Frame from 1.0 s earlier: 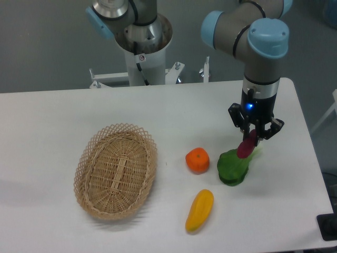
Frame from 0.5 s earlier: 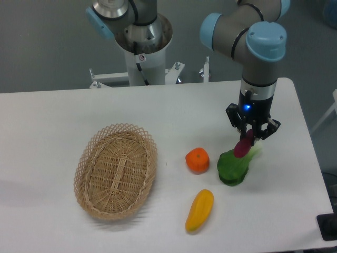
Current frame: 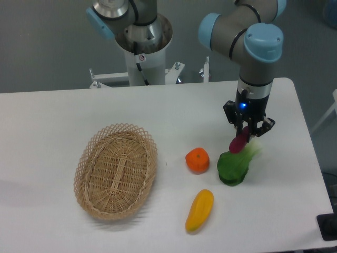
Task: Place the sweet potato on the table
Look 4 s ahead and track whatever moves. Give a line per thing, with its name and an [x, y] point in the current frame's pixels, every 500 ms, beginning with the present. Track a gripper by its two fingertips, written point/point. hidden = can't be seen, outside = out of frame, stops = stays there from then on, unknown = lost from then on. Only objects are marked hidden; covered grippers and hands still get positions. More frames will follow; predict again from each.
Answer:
purple sweet potato: [240, 140] [231, 134] [223, 132] [218, 133] stops
gripper: [249, 140]/[240, 136] [238, 135]/[231, 130] [228, 131]/[222, 126] [225, 134]/[218, 127] [224, 135]/[217, 128] [236, 138]/[216, 121] [247, 138]/[224, 123] [274, 132]/[247, 118] [292, 105]/[267, 88]

